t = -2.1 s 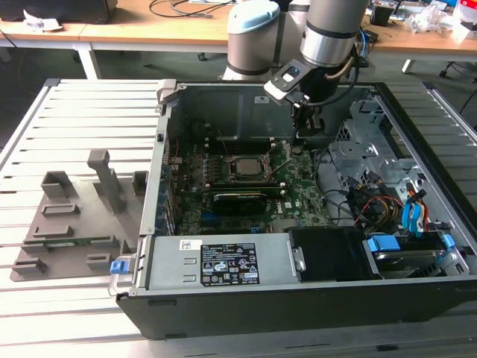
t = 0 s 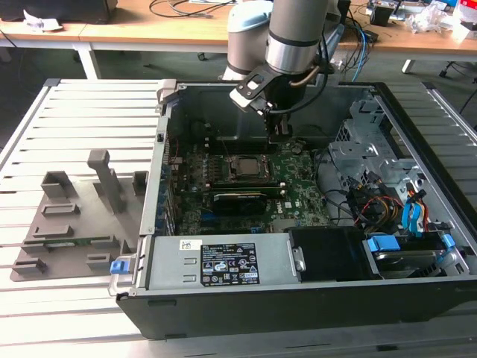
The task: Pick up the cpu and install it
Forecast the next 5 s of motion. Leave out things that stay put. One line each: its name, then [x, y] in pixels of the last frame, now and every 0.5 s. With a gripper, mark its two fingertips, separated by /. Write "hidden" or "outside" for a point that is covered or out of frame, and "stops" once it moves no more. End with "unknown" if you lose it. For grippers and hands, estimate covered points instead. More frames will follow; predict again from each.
metal CPU socket load plate: [268, 155] [265, 156] [261, 156] [256, 158] [253, 160] [251, 163] [250, 165] stops
gripper: [271, 153]/[271, 153] [264, 154]/[264, 154] [257, 154]/[257, 154] [248, 155]/[248, 154] [242, 157]/[242, 157] [241, 163]/[241, 163] [241, 166]/[241, 166] [240, 167]/[240, 167] [240, 169]/[240, 169] [246, 168]/[246, 168] [247, 163]/[247, 163]

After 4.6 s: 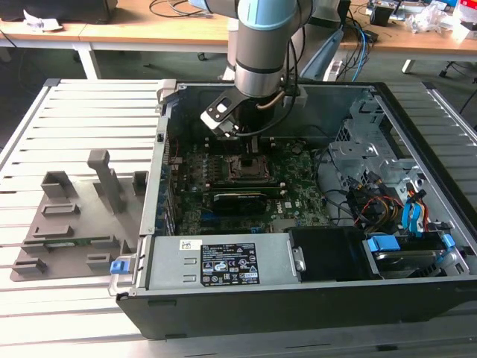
gripper: [247, 167]/[246, 167] [247, 162]/[247, 162] [248, 153]/[248, 153] stops

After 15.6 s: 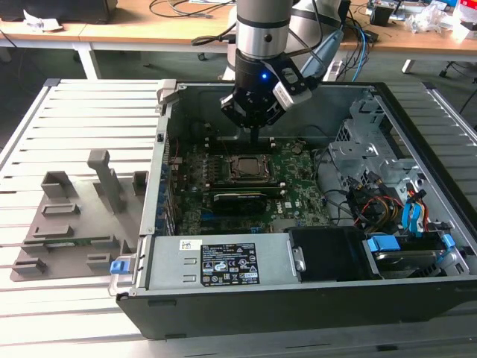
gripper: [253, 146]/[253, 146] [253, 146]/[252, 146] [248, 146]/[248, 146] [239, 147]/[239, 147] [232, 147]/[232, 147] [223, 147]/[223, 147] [218, 147]/[218, 147] [213, 147]/[213, 147] [213, 142]/[213, 142] [215, 142]/[215, 142] [220, 141]/[220, 142]

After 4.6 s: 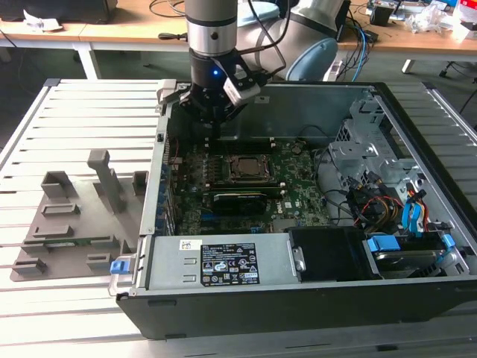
thin metal socket lever: [224, 144] [228, 144] [233, 144] [243, 148] [244, 148] [244, 148] [244, 148] [244, 148] [244, 148] [246, 152] [248, 154]
gripper: [216, 142]/[216, 142] [221, 141]/[221, 141] [229, 141]/[228, 141] [236, 141]/[235, 141] [236, 141]/[235, 141] [236, 144]/[235, 144] [236, 145]/[235, 145] [235, 148]/[235, 148] [235, 148]/[235, 148] [247, 154]/[247, 154] [250, 156]/[249, 156]

